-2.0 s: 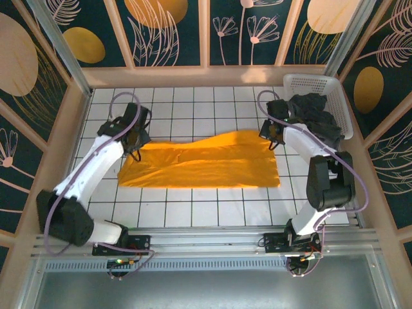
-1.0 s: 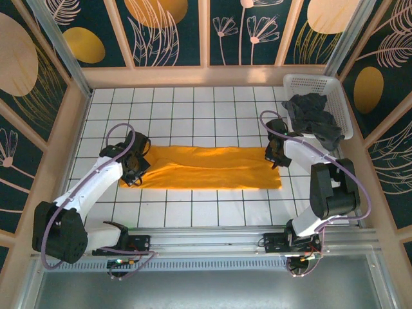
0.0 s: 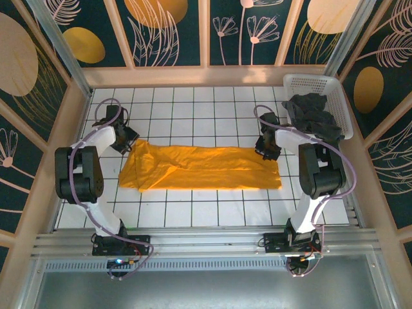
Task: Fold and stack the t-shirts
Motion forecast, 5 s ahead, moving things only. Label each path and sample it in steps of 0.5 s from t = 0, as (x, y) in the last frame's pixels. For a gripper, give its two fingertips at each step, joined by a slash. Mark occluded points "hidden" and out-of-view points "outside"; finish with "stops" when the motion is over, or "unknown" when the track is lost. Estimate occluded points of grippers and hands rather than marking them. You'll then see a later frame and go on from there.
orange t-shirt: (200, 168) (200, 168) (200, 167) (198, 159) (198, 152) stops
robot's left gripper: (126, 148)/(134, 139) (133, 142)/(138, 137) (134, 140)/(134, 140) (122, 140)/(122, 140) (112, 139)/(120, 132) (147, 138)/(154, 134) (155, 144)/(162, 141) (162, 146)/(162, 146) (169, 152)/(169, 152) (173, 164)/(180, 159) (142, 158)/(147, 154)
robot's right gripper: (262, 153)/(266, 155) (262, 153)/(266, 155) (263, 153)/(266, 155) (262, 144)/(264, 145) (256, 134)/(262, 136) (237, 120)/(246, 123) (230, 124)/(239, 128) (230, 124)/(239, 127) (230, 124)/(239, 127) (231, 131)/(240, 135) (220, 133)/(228, 136)

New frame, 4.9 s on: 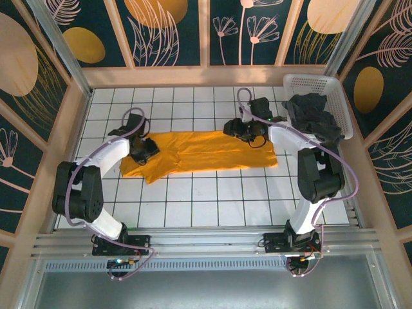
orange t-shirt: (198, 152) (198, 152) (198, 152) (198, 152) (198, 152) (198, 152) (200, 148) (215, 144) stops
robot's left gripper: (151, 157)/(156, 153) (134, 162)/(140, 158) (138, 158)/(138, 158) (134, 148)/(134, 148) (133, 138)/(133, 138) (124, 146)/(132, 141) (153, 168)/(156, 164) (165, 121)/(168, 116) (196, 101)/(199, 93) (184, 135)/(192, 128) (187, 193)/(197, 190)
robot's right gripper: (224, 132)/(232, 135) (213, 135)/(221, 138) (213, 134)/(221, 137) (213, 134)/(221, 137) (215, 134)/(223, 137) (243, 134)/(247, 136) (254, 135)/(257, 136) (259, 166)/(264, 169) (234, 181)/(243, 184) (242, 186)/(253, 188) (241, 196)/(241, 196)

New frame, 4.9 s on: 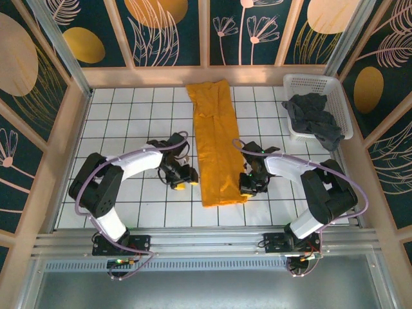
orange t-shirt: (219, 143) (215, 147) (213, 149) (213, 141) (212, 128) (213, 126) (213, 124) (213, 124) (212, 107) (212, 140) (212, 135)
robot's left gripper: (185, 187)/(195, 184) (179, 213)/(190, 209) (195, 210)/(195, 210) (199, 176)/(199, 176) (198, 135)/(198, 135) (185, 135)/(195, 128) (188, 162)/(196, 153) (196, 154)/(196, 154) (200, 119)/(200, 119) (189, 178)/(189, 178) (190, 146)/(190, 146)
robot's right gripper: (244, 195)/(244, 195) (230, 203)/(230, 203) (230, 205)/(230, 205) (232, 177)/(232, 177) (230, 134)/(230, 134) (228, 122)/(244, 130) (230, 153)/(242, 159) (232, 156)/(232, 156) (236, 121)/(236, 121) (228, 175)/(228, 175) (229, 151)/(229, 151)

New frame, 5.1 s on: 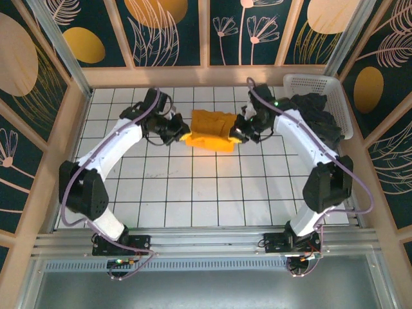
orange t-shirt: (212, 131) (212, 129) (212, 128) (212, 128) (213, 128) (214, 124) (142, 112) (119, 108) stops
robot's left gripper: (190, 135)/(190, 135) (193, 107)/(199, 99) (188, 140)/(194, 130) (201, 146)/(205, 134) (215, 149)/(220, 137) (221, 140)/(221, 140) (159, 126)/(159, 126) (128, 120)/(128, 120) (121, 113)/(130, 95) (87, 152)/(101, 132) (103, 152)/(124, 142)
robot's right gripper: (230, 139)/(230, 140) (230, 109)/(237, 116) (237, 117)/(247, 125) (228, 128)/(238, 136) (233, 126)/(243, 134) (238, 124)/(247, 132) (239, 123)/(248, 132) (232, 120)/(240, 128) (222, 100)/(234, 110) (273, 104)/(295, 114) (283, 142)/(305, 148)

